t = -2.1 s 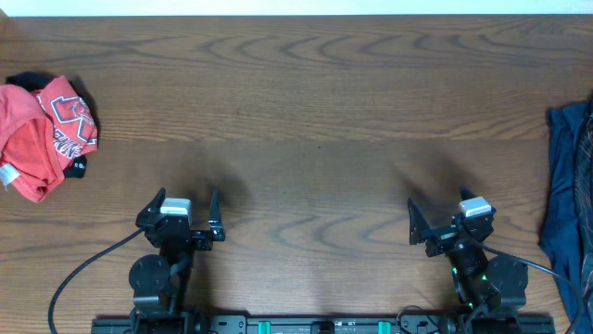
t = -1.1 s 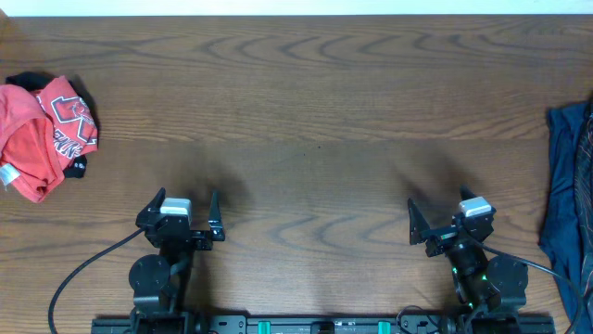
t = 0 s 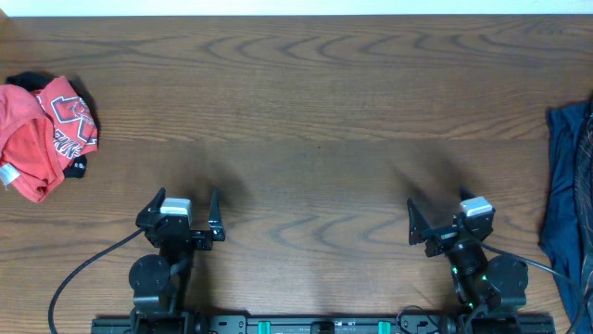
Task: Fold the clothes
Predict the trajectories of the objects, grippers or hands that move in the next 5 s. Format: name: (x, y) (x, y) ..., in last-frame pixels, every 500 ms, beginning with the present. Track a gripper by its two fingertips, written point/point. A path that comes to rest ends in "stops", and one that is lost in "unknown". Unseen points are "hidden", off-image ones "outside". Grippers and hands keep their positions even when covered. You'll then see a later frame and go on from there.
robot's left gripper: (166, 190)/(215, 193) (179, 188)/(226, 197) (190, 161)/(235, 170) (219, 167)/(255, 168) (231, 170)/(268, 175) (250, 167)/(289, 174) (278, 177)/(315, 190) (281, 185)/(317, 197) stops
robot's right gripper: (410, 199)/(457, 187) (402, 203)/(443, 193) (401, 168)/(444, 164) (394, 172)/(435, 175) (462, 139)/(512, 150) (510, 144)/(570, 165) (565, 159)/outside (578, 153)/outside (591, 185)/outside (584, 176)/outside (582, 166)/outside

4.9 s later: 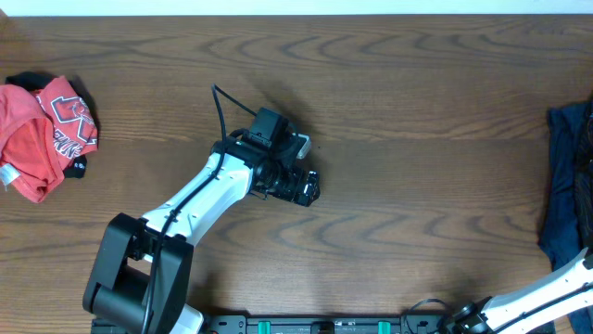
black patterned jersey: (586, 186) (586, 186) (586, 186) (586, 186) (586, 186) (586, 186) (586, 186) (586, 186) (586, 180) (578, 157) (545, 135)
robot's left gripper: (283, 184)/(318, 196) (284, 185)/(319, 196) (284, 184)/(319, 195) (284, 184)/(319, 195) (285, 182)/(320, 194) (286, 180)/(321, 192) (286, 180)/(321, 192) (286, 180)/(321, 192) (286, 178)/(321, 190) (287, 176)/(322, 187) (275, 158)/(312, 167)
robot's right gripper: (582, 167)/outside (577, 171)/outside (561, 178)/(580, 201) (565, 156)/(585, 180) outside outside outside outside outside outside (534, 69)/(534, 69)

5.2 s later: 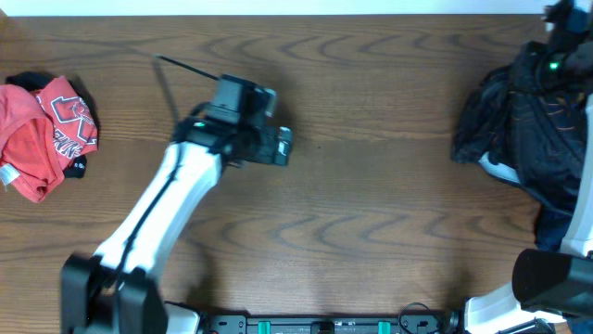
black patterned jersey: (526, 130) (445, 135) (345, 162) (345, 166) (350, 177) (358, 173) (357, 173) (357, 173) (356, 173) (349, 171) (379, 140)
robot's left gripper: (244, 137)/(286, 144) (160, 127)/(210, 119) (157, 130)/(207, 122) (157, 127)/(207, 119) (156, 123)/(207, 116) (157, 123)/(207, 115) (158, 124)/(208, 117) (158, 125)/(208, 117) (158, 125)/(208, 117) (162, 125)/(211, 118) (214, 139)/(240, 134)
robot's right gripper: (507, 72)/(507, 72) (397, 86)/(397, 86) (335, 140)/(335, 140) (364, 159)/(364, 159) (326, 173)/(368, 149) (389, 153)/(433, 146) (380, 153)/(412, 149) (383, 147)/(400, 145) (393, 146)/(393, 146) (420, 44)/(420, 44) outside

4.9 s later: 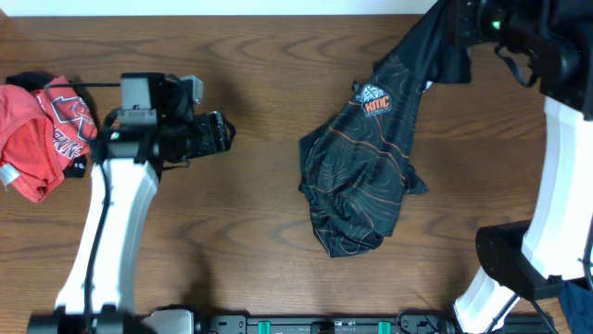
black patterned jersey: (375, 145) (394, 124) (402, 116) (404, 115) (405, 114) (411, 113) (412, 110) (381, 97) (331, 89) (282, 73) (277, 69)
robot's left gripper: (208, 136)/(235, 131) (254, 150)/(278, 147) (293, 158)/(314, 158) (315, 156)/(332, 153) (335, 154)/(348, 151) (339, 156)/(346, 153) (331, 146)/(332, 145) (233, 93)/(233, 92) (147, 39)/(147, 39) (69, 27)/(70, 27) (10, 5)/(10, 4)

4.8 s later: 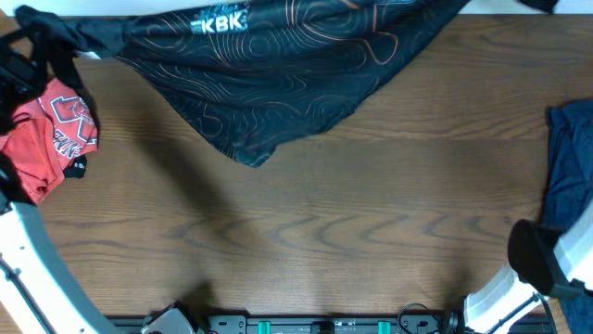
black patterned jersey: (258, 60) (298, 79) (403, 130) (531, 150) (461, 131) (384, 113) (404, 123) (413, 127) stops
robot's left gripper: (33, 24)/(33, 23) outside outside (52, 18)/(53, 17) (199, 41)/(200, 41) (230, 53)/(230, 53) (257, 86)/(258, 86) (311, 141)/(326, 139) (305, 161)/(319, 157) (291, 154)/(307, 149) (307, 154)/(319, 152)

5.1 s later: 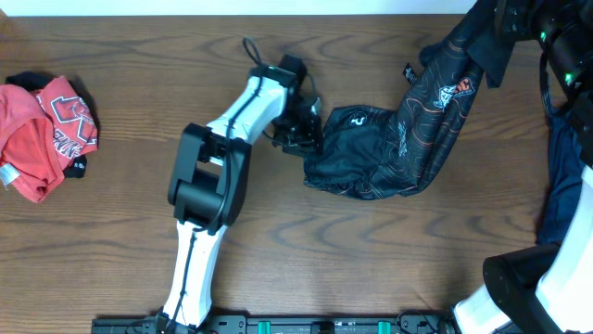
black patterned jersey: (411, 127) (392, 124) (370, 107) (342, 100) (310, 104) (318, 127) (326, 150) (331, 146) (335, 124) stops
robot's left gripper: (309, 155)/(321, 155) (292, 153)/(293, 153) (247, 65)/(249, 65) (143, 20)/(145, 20) outside outside outside outside (172, 15)/(221, 10) (179, 49)/(226, 47) (205, 100)/(247, 95)
robot's right gripper: outside outside outside outside outside outside outside outside (432, 4)/(486, 2) (429, 25)/(482, 24) (430, 40)/(482, 40)

